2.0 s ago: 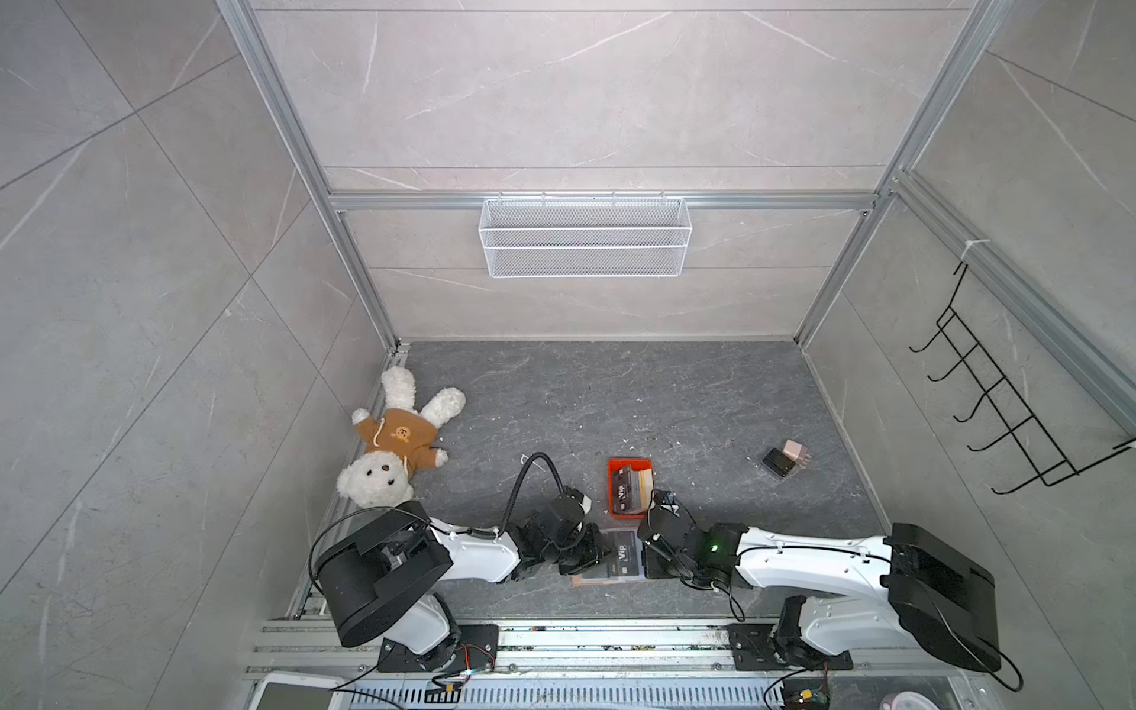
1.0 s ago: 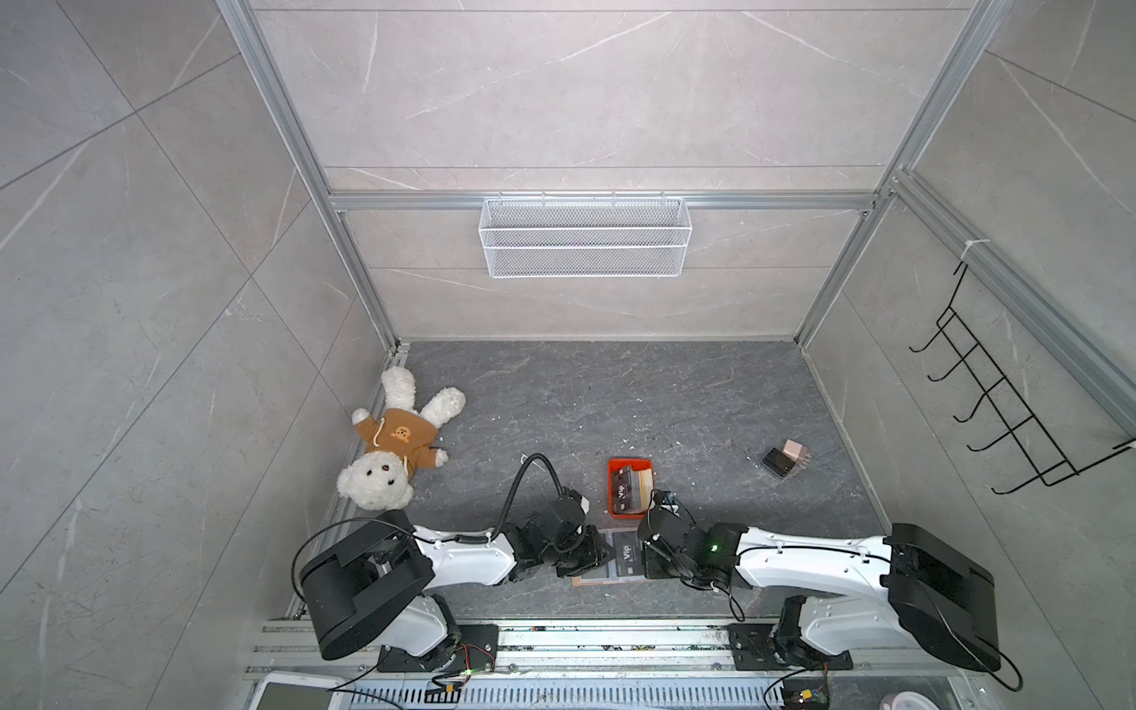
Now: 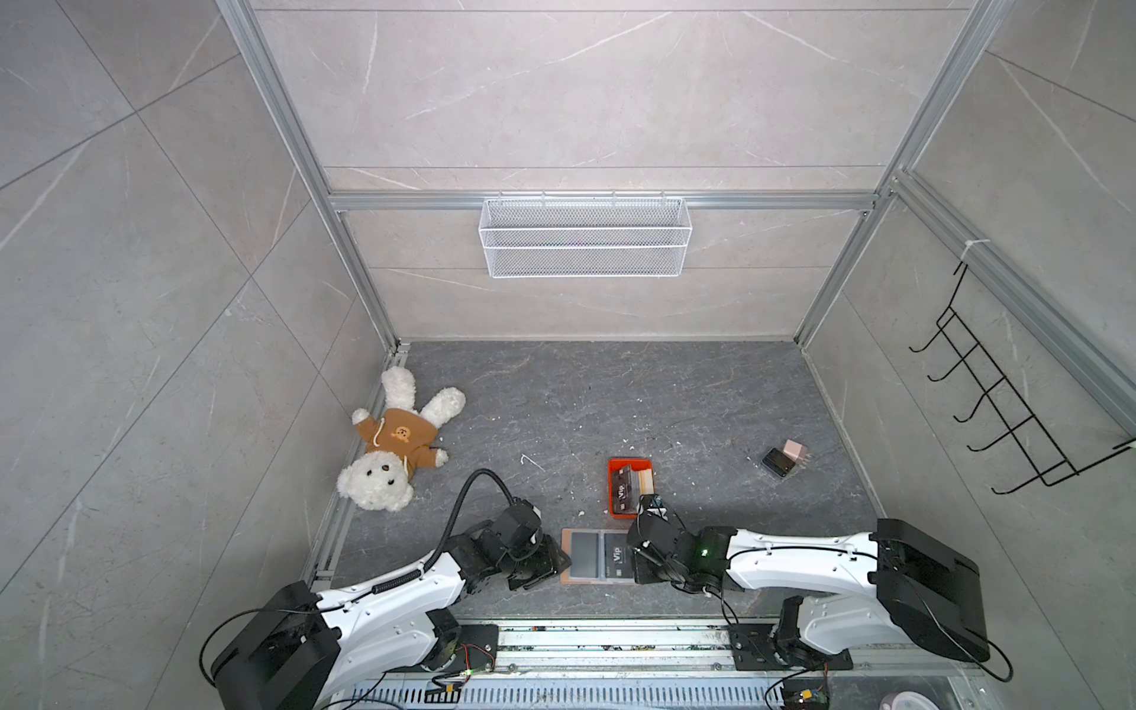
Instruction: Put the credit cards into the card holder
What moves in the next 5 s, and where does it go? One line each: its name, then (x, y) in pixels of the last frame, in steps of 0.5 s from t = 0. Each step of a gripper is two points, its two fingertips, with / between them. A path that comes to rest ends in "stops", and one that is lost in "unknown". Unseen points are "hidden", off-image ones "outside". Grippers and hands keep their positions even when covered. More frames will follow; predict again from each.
left gripper: (570, 559)/(570, 563) (573, 559)/(573, 563) (575, 554)/(575, 557) (582, 547)/(582, 550) (590, 551)/(590, 554) (598, 555)/(598, 558) stops
right gripper: (635, 564)/(635, 570) (641, 564)/(641, 570) (644, 559)/(644, 564) (637, 554)/(641, 563) (635, 554)/(639, 563) (632, 554)/(638, 563) (628, 554)/(634, 563) (625, 554)/(632, 563) stops

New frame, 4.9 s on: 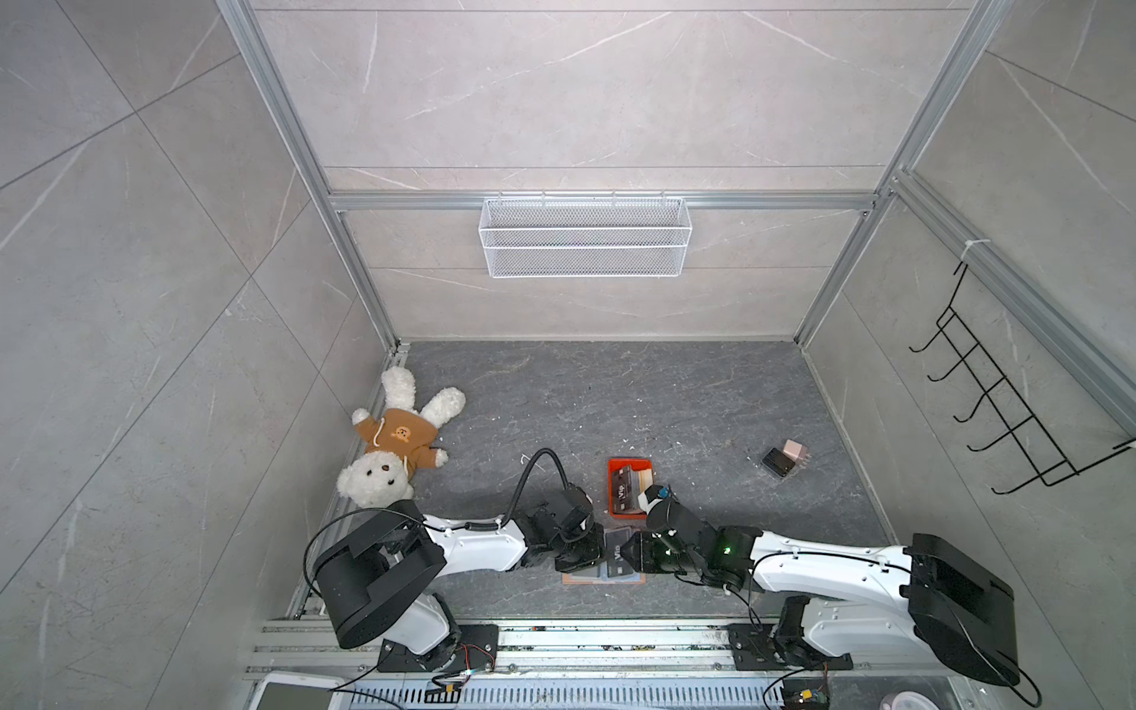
left gripper: (602, 556)/(602, 559) (598, 556)/(598, 559) (589, 556)/(589, 560) (579, 557)/(579, 561) (578, 557)/(578, 561) (572, 543)/(570, 548) (594, 507)/(589, 514) (620, 480)/(613, 490) stops
right gripper: (619, 550)/(625, 557) (611, 548)/(616, 556) (596, 550)/(601, 557) (582, 552)/(587, 559) (581, 551)/(587, 559) (612, 542)/(617, 553) (629, 510)/(633, 521) (631, 490)/(634, 499) stops

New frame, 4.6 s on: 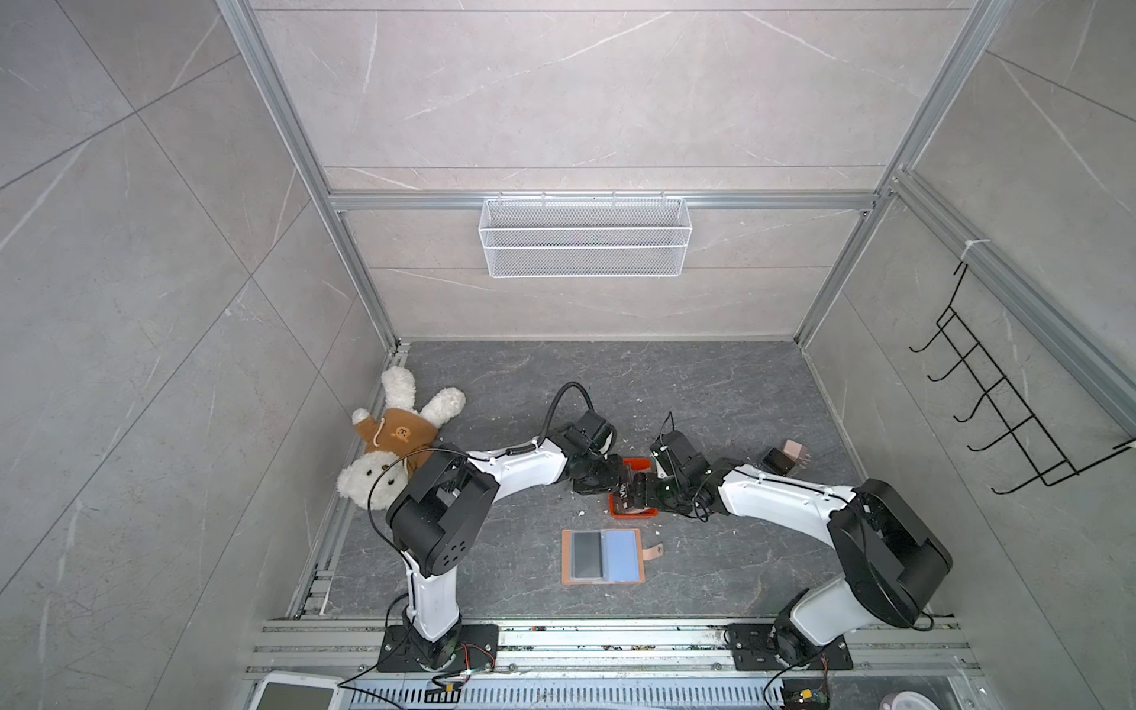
right gripper: (628, 488)/(632, 497) (634, 490)/(637, 498) (639, 491)/(642, 500) (638, 492)/(641, 501) (643, 493)/(646, 502) (650, 494)/(655, 503) (654, 495)/(660, 504) (650, 496)/(656, 505) (643, 497)/(646, 502) (650, 497)/(651, 501) (639, 495)/(641, 499)

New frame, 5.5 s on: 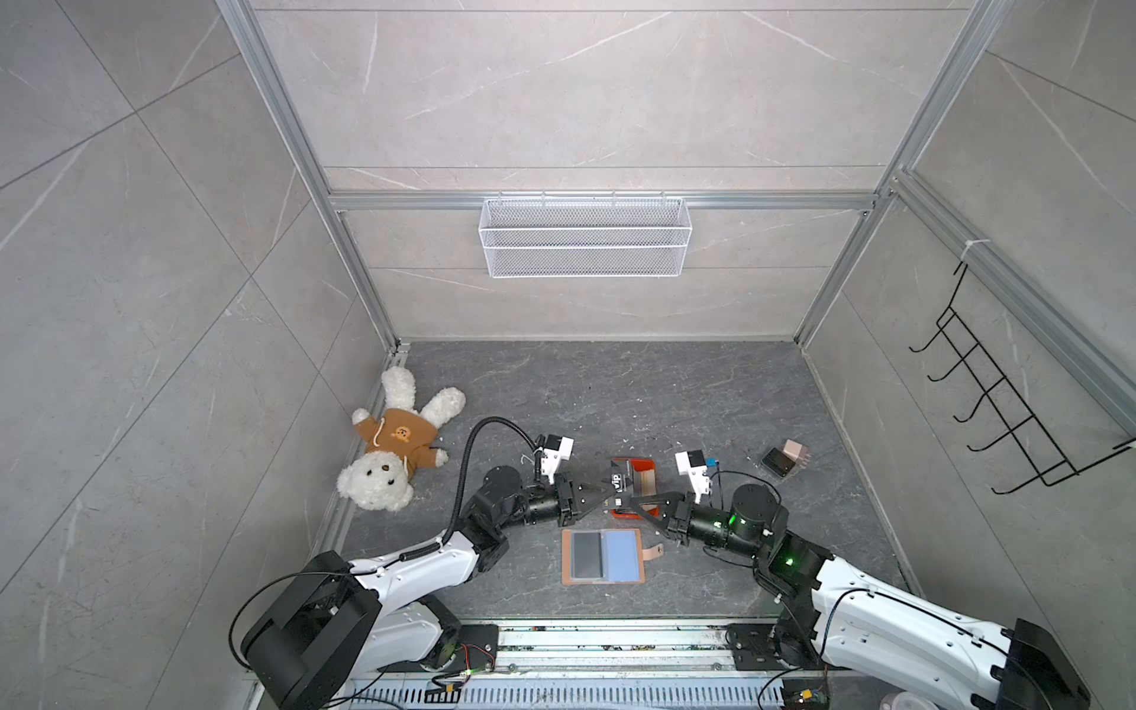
black VIP credit card: (621, 485) (610, 509) (600, 533) (591, 552) (590, 552) (589, 552) (588, 554) (593, 552) stops
left gripper: (611, 492)/(611, 497) (600, 515)/(600, 520) (590, 539)/(590, 543) (582, 557)/(582, 561) (581, 557)/(581, 561) (580, 557)/(580, 561) (580, 557)/(580, 561) (586, 556)/(586, 559) stops
right gripper: (628, 497)/(637, 509) (635, 516)/(642, 527) (642, 535)/(647, 545) (647, 552)/(650, 560) (643, 561)/(644, 567) stops

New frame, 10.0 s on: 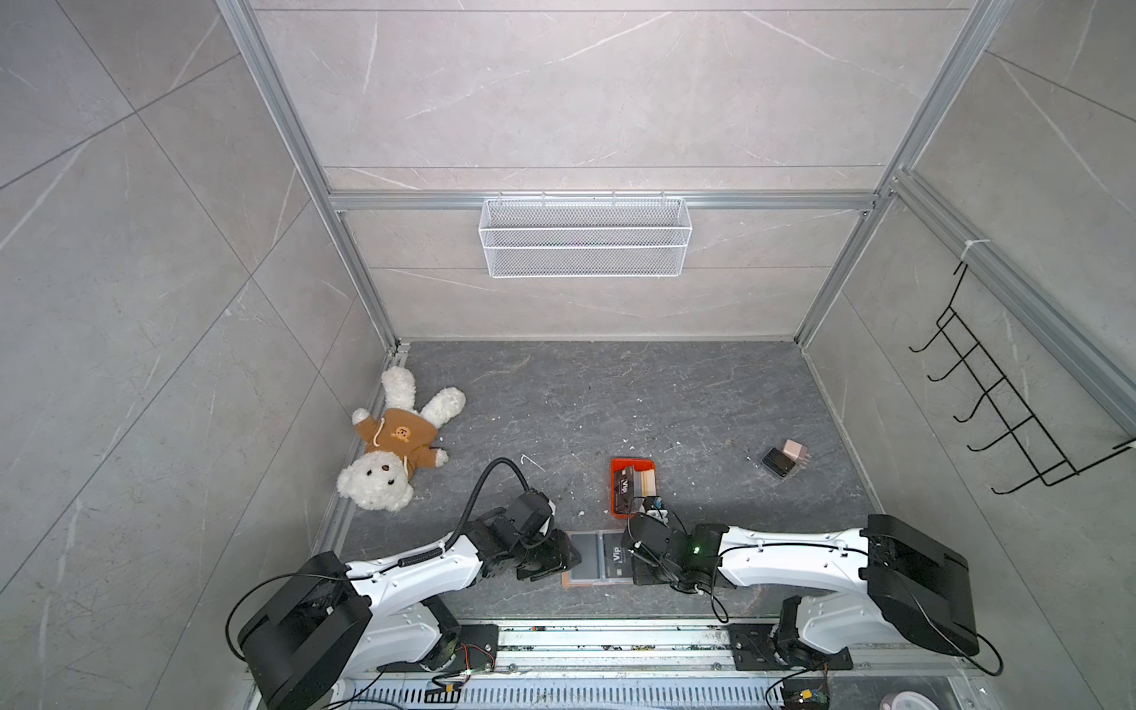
left gripper: (580, 557)/(580, 561) (584, 556)/(584, 559) (586, 556)/(586, 559) (591, 549)/(591, 552) (594, 546)/(594, 549) (601, 550)/(601, 554) (608, 556)/(608, 560) (616, 563)/(616, 566) (616, 564)/(616, 568) (614, 562)/(614, 566) (605, 554)/(605, 557)

